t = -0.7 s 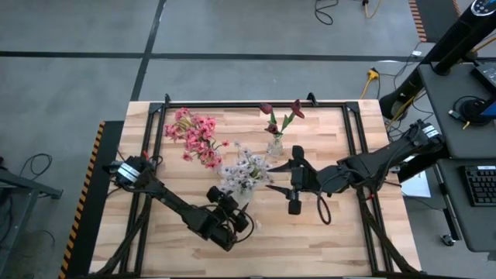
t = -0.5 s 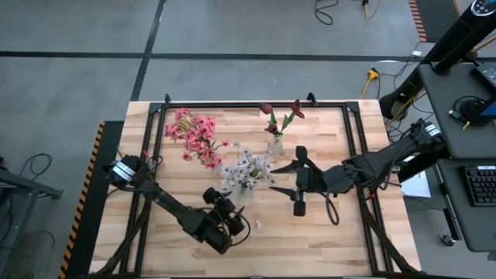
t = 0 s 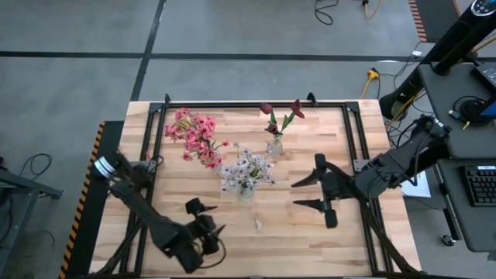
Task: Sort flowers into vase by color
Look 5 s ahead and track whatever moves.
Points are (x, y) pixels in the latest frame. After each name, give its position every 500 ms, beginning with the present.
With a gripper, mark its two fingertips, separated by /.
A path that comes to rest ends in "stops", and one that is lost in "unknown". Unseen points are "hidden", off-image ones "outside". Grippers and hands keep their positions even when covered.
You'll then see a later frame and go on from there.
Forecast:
robot's left gripper: (218, 206)/(225, 223) (215, 221)/(219, 238) (218, 224)/(218, 225) (227, 241)/(227, 241) (196, 232)/(196, 232) (192, 208)/(192, 208) (191, 218)/(191, 218) (186, 197)/(186, 197) stops
robot's right gripper: (291, 200)/(289, 186) (294, 209)/(294, 199) (275, 213)/(276, 208) (259, 219)/(259, 218) (270, 212)/(270, 210) (291, 170)/(291, 169) (305, 167)/(305, 166) (314, 165)/(313, 163) (317, 167)/(317, 165) (327, 167)/(326, 165) (331, 170)/(330, 169)

